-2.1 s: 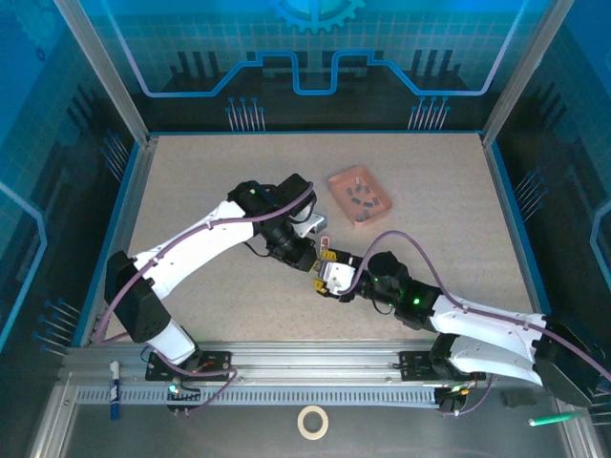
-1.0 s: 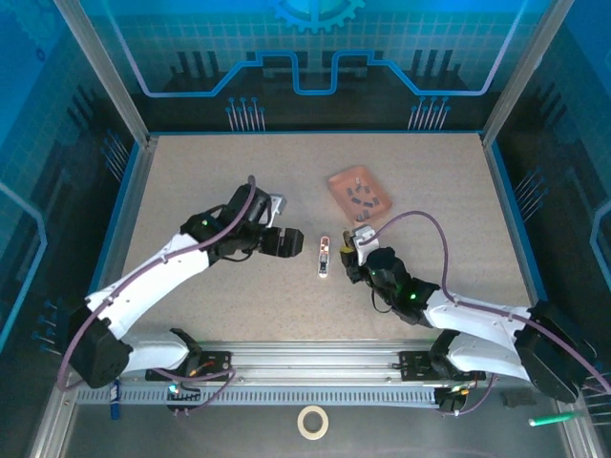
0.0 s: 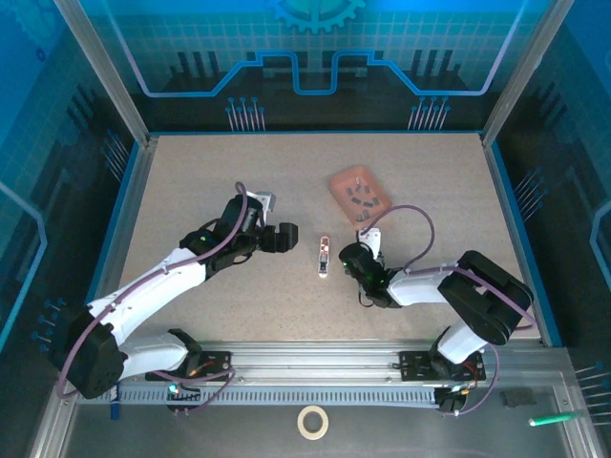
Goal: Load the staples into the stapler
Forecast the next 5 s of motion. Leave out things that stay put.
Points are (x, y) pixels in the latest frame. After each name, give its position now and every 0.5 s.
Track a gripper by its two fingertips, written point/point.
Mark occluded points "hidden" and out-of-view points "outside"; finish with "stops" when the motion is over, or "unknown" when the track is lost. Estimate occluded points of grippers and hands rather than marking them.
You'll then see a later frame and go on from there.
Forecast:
robot's left gripper: (265, 229)/(293, 231) (263, 228)/(292, 230) (260, 228)/(289, 230) (253, 228)/(282, 228) (248, 226)/(277, 224) (247, 224)/(275, 220) (243, 227)/(271, 223) stops
robot's right gripper: (356, 249)/(362, 249) (360, 249)/(368, 250) (358, 241)/(376, 243) (364, 255)/(382, 257) (356, 258)/(374, 259) (358, 262)/(375, 263) (357, 265)/(371, 265) (361, 269)/(369, 268) (359, 272)/(367, 272) (356, 269)/(364, 270) (351, 265)/(359, 266)

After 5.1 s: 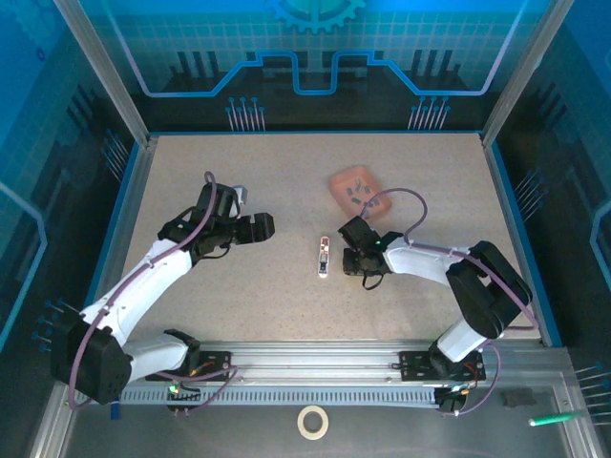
pink plastic tray: (360, 196) (360, 196) (359, 196) (359, 196) (357, 194) (356, 205) (362, 208) (391, 221) (411, 233) (415, 239) (415, 239)
strip of staples: (349, 192) (349, 192) (349, 192) (349, 192) (347, 193) (345, 207) (350, 209) (380, 220) (400, 231) (404, 237) (404, 237)
robot's left gripper: (241, 230)/(269, 226) (240, 227)/(268, 223) (240, 228)/(268, 224) (236, 222)/(265, 216) (238, 221)/(266, 213) (238, 221)/(265, 214) (237, 219)/(264, 212) (237, 219)/(264, 211) (241, 220)/(267, 212) (246, 218)/(271, 212) (252, 218)/(277, 214)
robot's right gripper: (350, 265)/(359, 266) (349, 261)/(365, 262) (375, 218)/(393, 223) (372, 205)/(390, 213) (372, 198)/(387, 205) (383, 210)/(397, 217) (388, 211)/(400, 217) (420, 227)/(430, 233) (428, 265)/(441, 272) (422, 230)/(436, 234) (413, 219)/(424, 224)

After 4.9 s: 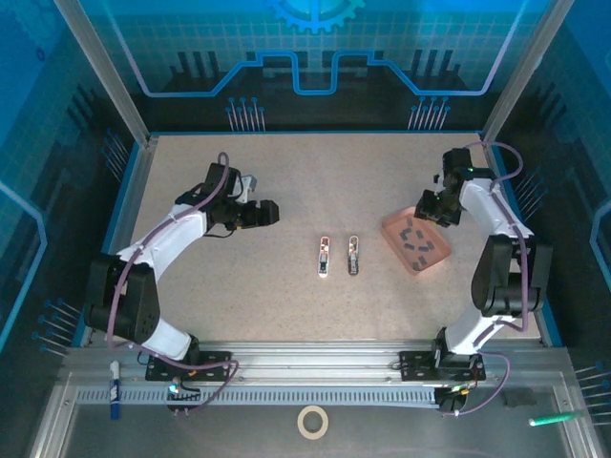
strip of staples: (404, 237) (404, 237) (404, 237) (404, 237) (400, 246) (392, 267) (383, 288) (380, 297) stops
robot's left gripper: (251, 221)/(276, 217) (254, 215)/(278, 211) (254, 216)/(278, 211) (254, 216)/(278, 212) (252, 214)/(277, 210) (253, 232)/(276, 230) (264, 248)/(286, 247) stops
robot's right gripper: (419, 217)/(430, 221) (397, 229)/(408, 231) (397, 233)/(408, 234) (399, 235)/(406, 236) (401, 232)/(405, 233) (386, 238)/(390, 238) (380, 290)/(384, 290) stops

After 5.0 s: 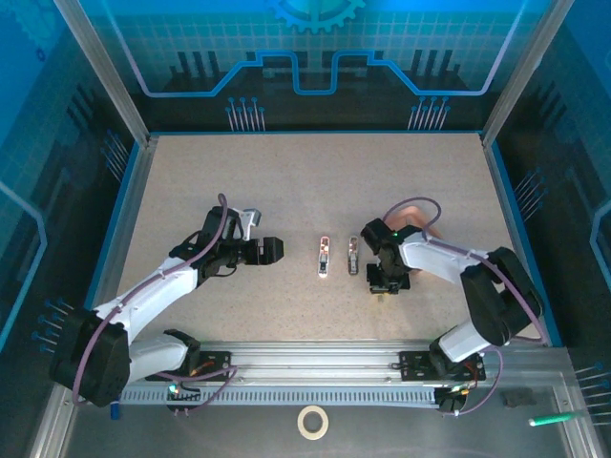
robot's left gripper: (259, 249)/(282, 249) (271, 245)/(290, 254) (280, 242)/(296, 256) stops
robot's right gripper: (378, 292)/(383, 292) (365, 266)/(369, 266) (356, 258)/(360, 258) stops

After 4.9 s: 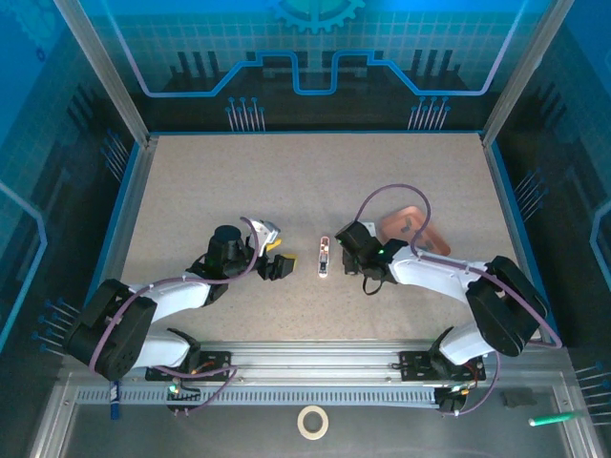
robot's left gripper: (280, 242)/(296, 258) (280, 241)/(296, 257) (280, 242)/(296, 258) (280, 242)/(296, 258) (280, 242)/(296, 257) (280, 242)/(296, 257) (281, 242)/(296, 258) (281, 240)/(296, 257) (281, 239)/(299, 255) (280, 242)/(299, 255) (284, 236)/(304, 249)
robot's right gripper: (355, 257)/(359, 257) (354, 258)/(358, 258) (354, 260)/(358, 260) (354, 258)/(357, 258) (354, 259)/(357, 259) (352, 260)/(356, 260) (351, 262)/(360, 262) (357, 247)/(367, 247) (364, 253)/(375, 253) (358, 255)/(370, 259) (356, 258)/(368, 264)

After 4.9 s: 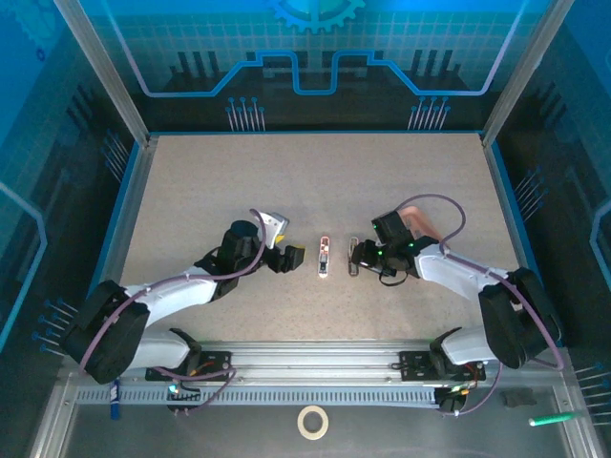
robot's left gripper: (284, 236)/(303, 249) (285, 236)/(305, 249) (285, 236)/(305, 249) (283, 235)/(303, 248) (286, 223)/(306, 235) (286, 227)/(307, 239) (293, 227)/(312, 243) (300, 225)/(314, 247) (307, 226)/(316, 253) (317, 227)/(322, 254) (323, 222)/(329, 248)
robot's right gripper: (356, 258)/(369, 264) (357, 259)/(368, 264) (356, 260)/(365, 265) (362, 251)/(373, 256) (397, 227)/(410, 231) (407, 234)/(421, 237) (415, 230)/(430, 229) (416, 219)/(429, 214) (412, 220)/(423, 209) (409, 231)/(415, 216) (411, 239)/(412, 224)

